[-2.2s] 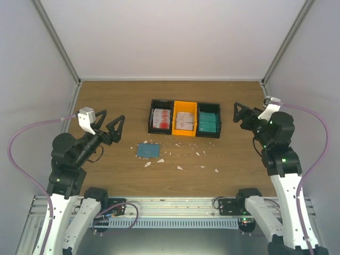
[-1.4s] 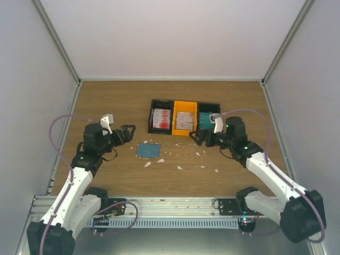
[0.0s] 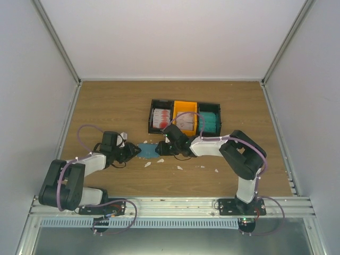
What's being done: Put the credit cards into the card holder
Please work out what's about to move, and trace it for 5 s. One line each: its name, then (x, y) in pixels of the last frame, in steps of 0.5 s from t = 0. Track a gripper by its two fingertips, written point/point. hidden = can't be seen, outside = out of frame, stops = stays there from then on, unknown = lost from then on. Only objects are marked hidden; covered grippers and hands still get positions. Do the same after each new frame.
blue card holder: (148, 150) (151, 149) (155, 136) (162, 129) (159, 130) (153, 132) (145, 134) (142, 134) (144, 135) (149, 138) (152, 139)
robot's left gripper: (137, 153)/(141, 150) (141, 147)/(142, 147) (145, 133)/(145, 133) (150, 127)/(150, 127) (137, 124)/(146, 122) (135, 126)/(144, 121) (136, 133)/(143, 126) (141, 135)/(142, 133) (143, 133)/(144, 133) (150, 136)/(151, 136) (153, 139)/(153, 140)
robot's right gripper: (156, 150)/(160, 150) (158, 151)/(163, 151) (171, 133)/(180, 129) (166, 132)/(167, 130) (165, 129)/(166, 128) (158, 135)/(159, 133) (150, 137)/(151, 136) (143, 142)/(146, 139) (150, 138)/(164, 126) (151, 145)/(163, 138) (155, 151)/(158, 146)

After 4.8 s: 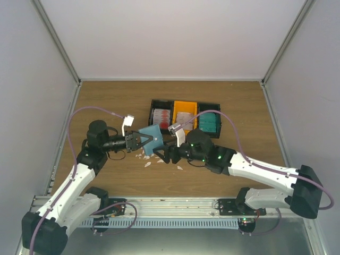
blue card holder: (151, 140) (154, 138) (155, 137) (152, 136) (152, 138) (153, 139) (154, 139) (154, 140) (166, 151) (164, 159) (166, 153)
robot's left gripper: (152, 137)/(152, 138) (153, 137)/(153, 139) (152, 136)/(152, 137) (150, 136)/(151, 136) (150, 137)/(151, 137) (150, 138)/(151, 139) (150, 139)/(151, 139) (151, 140)/(151, 140) (143, 146)/(152, 144) (138, 153)/(149, 150) (141, 155)/(149, 153)
robot's right gripper: (154, 150)/(163, 143) (158, 148)/(159, 147) (158, 142)/(164, 136) (152, 138)/(165, 132) (157, 136)/(165, 134) (172, 136)/(181, 134) (160, 136)/(173, 131) (164, 138)/(168, 137) (168, 143)/(168, 143) (163, 154)/(163, 154) (168, 145)/(168, 146)

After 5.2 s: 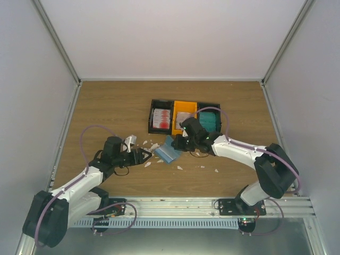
robot's left gripper: (144, 156)/(151, 154) (152, 157)/(158, 157) (157, 153)/(161, 153) (156, 155)/(160, 155) (156, 158)/(161, 157) (166, 155)/(170, 156) (169, 160)/(171, 160) (169, 160)/(171, 161) (169, 160)/(171, 160) (168, 150)/(171, 149) (166, 153)/(170, 153)
robot's right gripper: (173, 144)/(173, 145) (182, 153)/(183, 153) (174, 149)/(175, 149) (176, 149)/(176, 149) (179, 154)/(180, 154) (179, 155)/(184, 154) (180, 146)/(183, 146) (170, 152)/(172, 151) (170, 151)/(170, 151) (172, 151)/(174, 151) (173, 143)/(176, 143)

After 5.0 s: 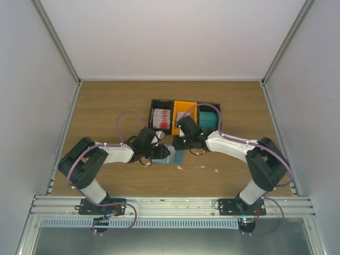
robot's left gripper: (166, 153)/(170, 153) (168, 154)/(171, 154) (168, 154)/(171, 154) (168, 154)/(171, 154) (168, 154)/(171, 154) (168, 153)/(171, 153) (169, 152)/(172, 152) (170, 151)/(173, 150) (170, 147)/(173, 147) (172, 143)/(174, 143) (172, 143)/(175, 142)
robot's right gripper: (173, 144)/(175, 144) (176, 116)/(181, 112) (180, 120)/(185, 113) (180, 126)/(185, 118) (180, 127)/(184, 120) (180, 127)/(182, 123) (179, 128)/(182, 123) (180, 128)/(184, 122) (178, 130)/(180, 125) (178, 131)/(180, 127) (178, 134)/(179, 131)

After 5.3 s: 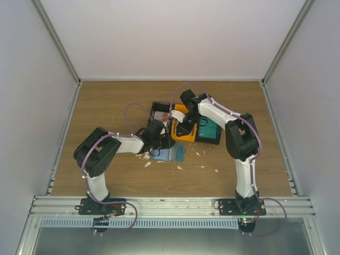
robot's right gripper: (178, 136)/(179, 133) (178, 137)/(181, 132) (178, 135)/(180, 130) (177, 139)/(180, 134) (177, 137)/(178, 133) (178, 136)/(178, 134) (178, 138)/(181, 132) (178, 138)/(181, 132) (179, 130)/(183, 124) (178, 133)/(180, 128) (177, 132)/(178, 130)

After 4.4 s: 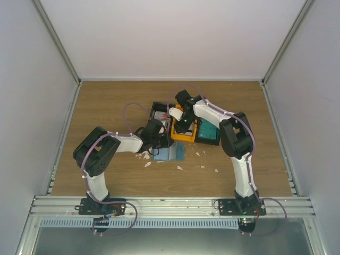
white credit card with black stripe: (184, 129) (184, 129) (184, 129) (184, 129) (184, 129) (184, 129) (184, 128) (185, 122) (186, 115) (184, 114) (181, 114)
robot's left gripper: (170, 141)/(173, 141) (171, 142)/(173, 141) (171, 141)/(174, 141) (171, 141)/(174, 141) (171, 141)/(173, 141) (171, 141)/(173, 141) (171, 140)/(175, 140) (174, 133)/(180, 133) (172, 122)/(181, 121) (177, 118)/(182, 117) (179, 116)/(179, 116)
robot's right gripper: (178, 133)/(181, 126) (177, 131)/(179, 128) (176, 136)/(178, 134) (176, 140)/(179, 134) (177, 136)/(178, 134) (177, 135)/(178, 133) (181, 129)/(181, 129) (187, 116)/(187, 116) (189, 111)/(189, 111) (183, 109)/(183, 109) (184, 109)/(186, 109)

